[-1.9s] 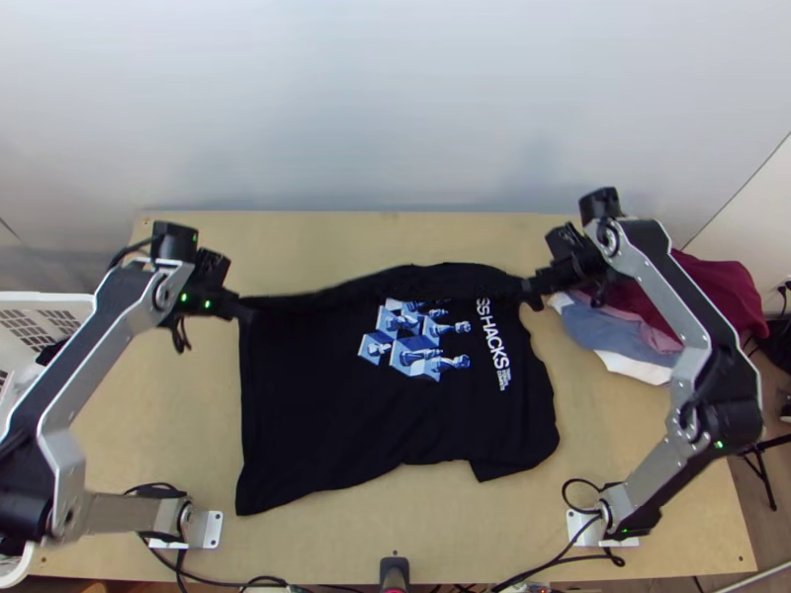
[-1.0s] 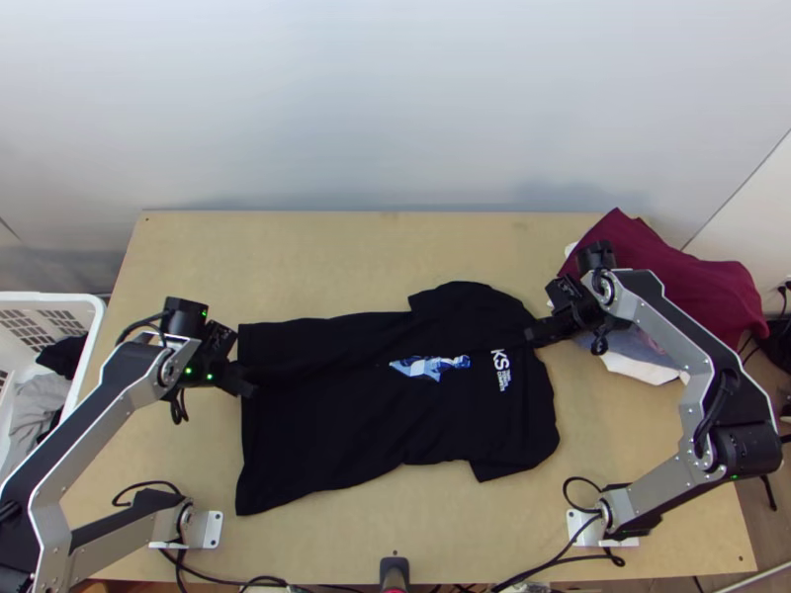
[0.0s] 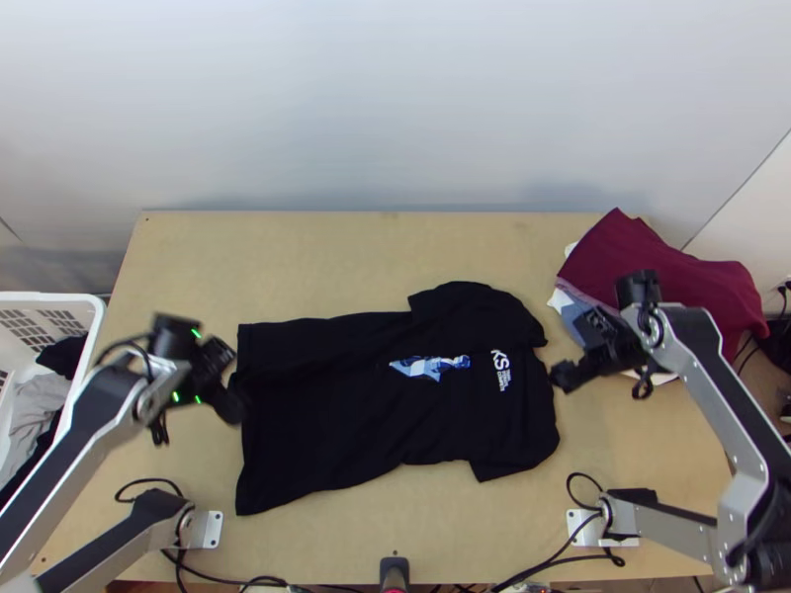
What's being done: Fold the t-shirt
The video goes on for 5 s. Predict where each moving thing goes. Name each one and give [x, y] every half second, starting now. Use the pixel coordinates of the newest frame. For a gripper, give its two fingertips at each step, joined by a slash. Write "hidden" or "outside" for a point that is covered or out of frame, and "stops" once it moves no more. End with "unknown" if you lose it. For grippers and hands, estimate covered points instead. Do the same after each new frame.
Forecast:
black printed t-shirt: [394, 390] [394, 390] [394, 390] [394, 390] [394, 390] [392, 389] [392, 388] [393, 383] [394, 373] [394, 361] [390, 358]
robot's left gripper: [211, 361]/[245, 389] [260, 427]/[274, 473] [279, 450]/[286, 497] [280, 458]/[284, 503] [280, 471]/[282, 504] [283, 486]/[284, 490] [284, 477]/[284, 477] [268, 445]/[268, 445] [248, 398]/[248, 398] [252, 366]/[252, 366] [252, 360]/[252, 360]
robot's right gripper: [544, 379]/[579, 360] [540, 426]/[570, 401] [537, 464]/[561, 432] [534, 462]/[557, 431] [535, 456]/[551, 435] [543, 448]/[543, 447] [542, 445]/[542, 445] [544, 435]/[544, 435] [543, 398]/[543, 398] [522, 339]/[522, 339] [516, 320]/[516, 320]

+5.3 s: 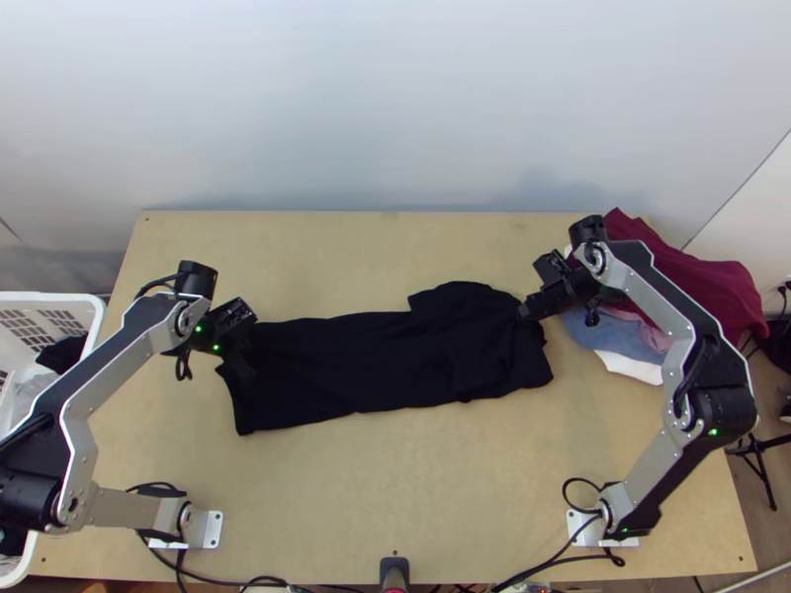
robot's left gripper: [253, 352]/[253, 352] [257, 343]/[261, 349] [234, 320]/[259, 345] [200, 314]/[230, 333] [205, 353]/[235, 358] [220, 370]/[246, 368] [218, 378]/[243, 374] [230, 380]/[255, 374] [248, 382]/[272, 375] [270, 375]/[271, 374] [274, 362]/[275, 361]
robot's right gripper: [515, 317]/[515, 317] [511, 316]/[513, 316] [503, 314]/[524, 305] [505, 296]/[529, 285] [475, 319]/[476, 318] [452, 343]/[452, 343] stops

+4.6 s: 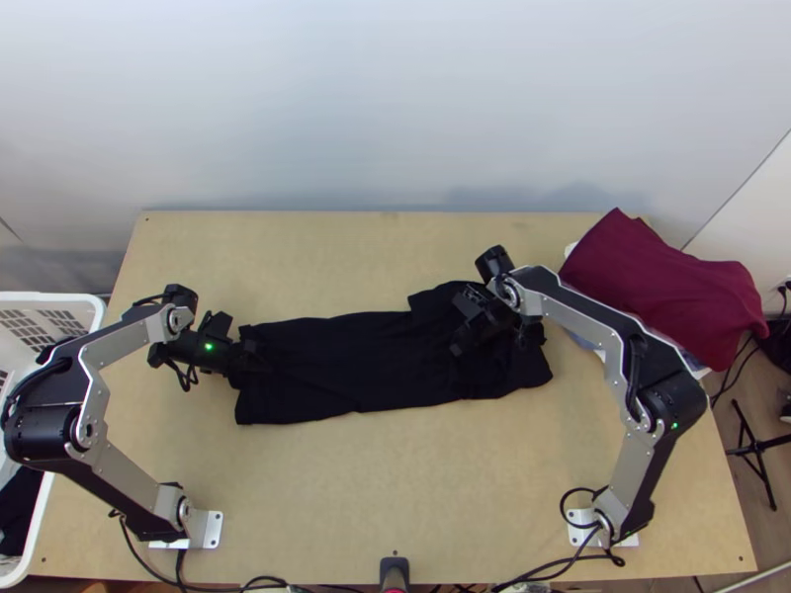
black printed t-shirt: [391, 355] [391, 352] [411, 347] [440, 342] [459, 344] [470, 345] stops
robot's left gripper: [270, 374]/[271, 373] [275, 358]/[276, 357] [298, 338]/[299, 338] [401, 315]/[402, 315] [478, 329]/[479, 328] [495, 330]/[517, 321] [458, 304]/[483, 295] [422, 347]/[440, 354] [414, 364]/[430, 373] [410, 368]/[427, 377] [406, 371]/[423, 380]
robot's right gripper: [448, 352]/[448, 352] [450, 346]/[450, 346] [492, 334]/[492, 334] [521, 352]/[521, 352] [538, 370]/[538, 370] [545, 372]/[545, 372] [545, 372]/[545, 372] [513, 342]/[513, 342] [475, 329]/[475, 329] [464, 340]/[464, 340] [530, 337]/[530, 337]

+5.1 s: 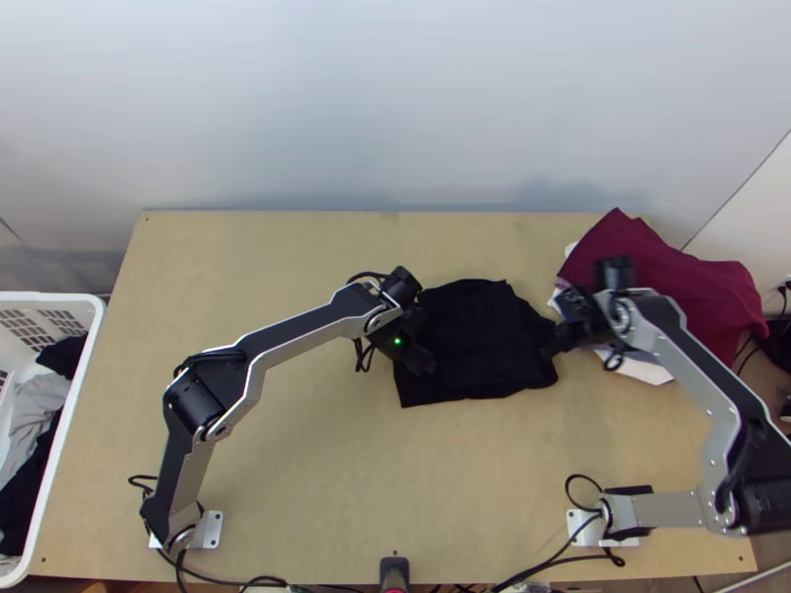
black printed t-shirt: [471, 345] [460, 347] [460, 347] [460, 347] [457, 347] [447, 346] [428, 346] [426, 321] [466, 259] [557, 197] [635, 183]
robot's left gripper: [405, 371]/[422, 381] [401, 357]/[423, 371] [366, 340]/[390, 354] [345, 342]/[369, 356] [338, 346]/[363, 361] [334, 352]/[358, 366] [320, 359]/[345, 373] [309, 359]/[334, 371] [303, 360]/[328, 372] [301, 366]/[325, 378] [299, 367]/[323, 380]
robot's right gripper: [546, 336]/[546, 336] [569, 336]/[575, 333] [533, 352]/[564, 345] [517, 344]/[545, 341] [500, 355]/[526, 351] [477, 360]/[502, 355] [469, 358]/[472, 357] [454, 310]/[457, 309] [480, 245]/[483, 245] [567, 177]/[571, 177] [650, 160]/[654, 162]

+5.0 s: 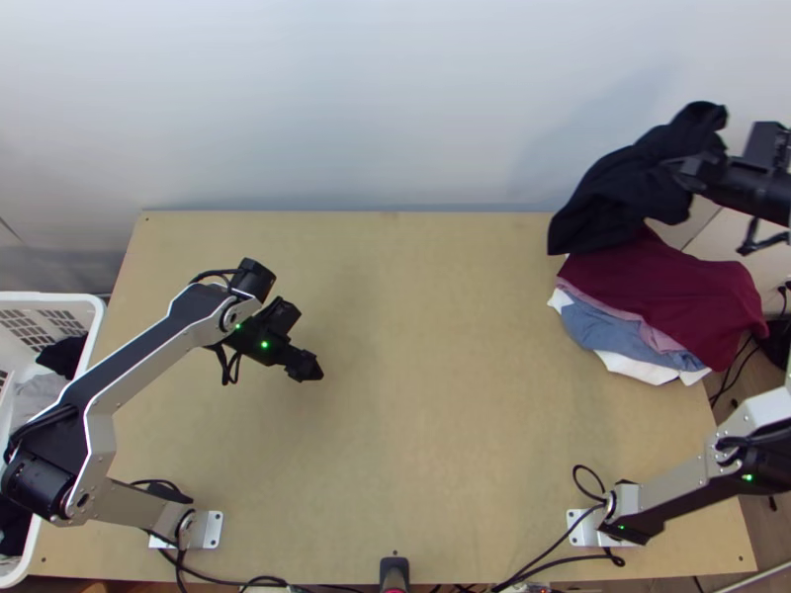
black printed t-shirt: [635, 183] [671, 222] [667, 266] [674, 273] [681, 276] stops
robot's left gripper: [299, 367]/[323, 380] [300, 367]/[323, 380] [300, 370]/[323, 383] [300, 372]/[322, 386] [297, 374]/[319, 388] [295, 372]/[319, 387] [294, 375]/[318, 389] [279, 365]/[309, 384] [222, 344]/[263, 362] [190, 340]/[236, 355] [195, 346]/[240, 361]
robot's right gripper: [650, 160]/[654, 162] [693, 200]/[697, 202] [701, 278]/[705, 280] [711, 304]/[718, 309] [718, 302]/[750, 322] [744, 322]/[780, 339] [753, 310]/outside [751, 314]/outside [692, 347]/[758, 359] [673, 345]/[743, 354] [600, 347]/[659, 340]

